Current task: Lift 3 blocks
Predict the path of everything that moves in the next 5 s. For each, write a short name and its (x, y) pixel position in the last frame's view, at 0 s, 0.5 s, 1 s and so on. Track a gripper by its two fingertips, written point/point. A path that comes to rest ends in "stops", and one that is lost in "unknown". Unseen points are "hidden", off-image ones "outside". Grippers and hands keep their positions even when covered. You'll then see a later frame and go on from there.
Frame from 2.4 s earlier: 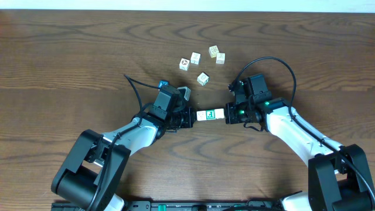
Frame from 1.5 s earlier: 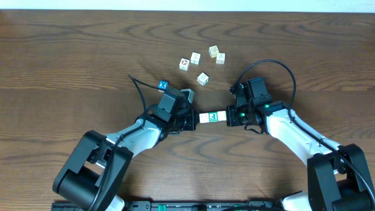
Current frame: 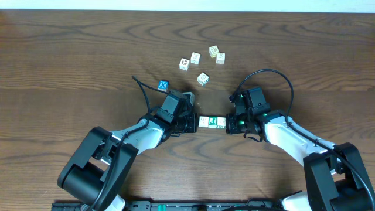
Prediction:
robot's left gripper: (201, 122)/(201, 122) (202, 123)/(203, 123) (204, 123)/(204, 123) (201, 123)/(202, 123) (195, 118)/(196, 118) (174, 89)/(175, 90) (148, 87)/(156, 88) (117, 99)/(141, 101) (107, 104)/(134, 106) (106, 104)/(133, 106) (85, 87)/(117, 89)
robot's right gripper: (226, 124)/(226, 124) (228, 123)/(228, 123) (230, 122)/(230, 122) (231, 122)/(231, 122) (233, 119)/(233, 119) (233, 96)/(233, 96) (236, 61)/(247, 59) (243, 54)/(273, 53) (244, 69)/(273, 66) (245, 77)/(274, 73) (245, 77)/(274, 74)

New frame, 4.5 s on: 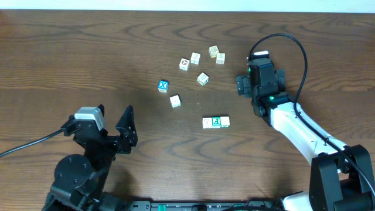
robot's left gripper: (106, 104)/(133, 106) (85, 87)/(117, 89) (85, 112)/(112, 110) (90, 122)/(113, 118) stops
robot's right gripper: (245, 77)/(274, 73) (245, 77)/(274, 74) (245, 77)/(273, 74) (245, 77)/(273, 74) (245, 77)/(273, 74) (245, 77)/(273, 74) (249, 75)/(280, 71) (266, 65)/(305, 64) (282, 96)/(318, 95) (281, 112)/(314, 112) (274, 118)/(305, 120)

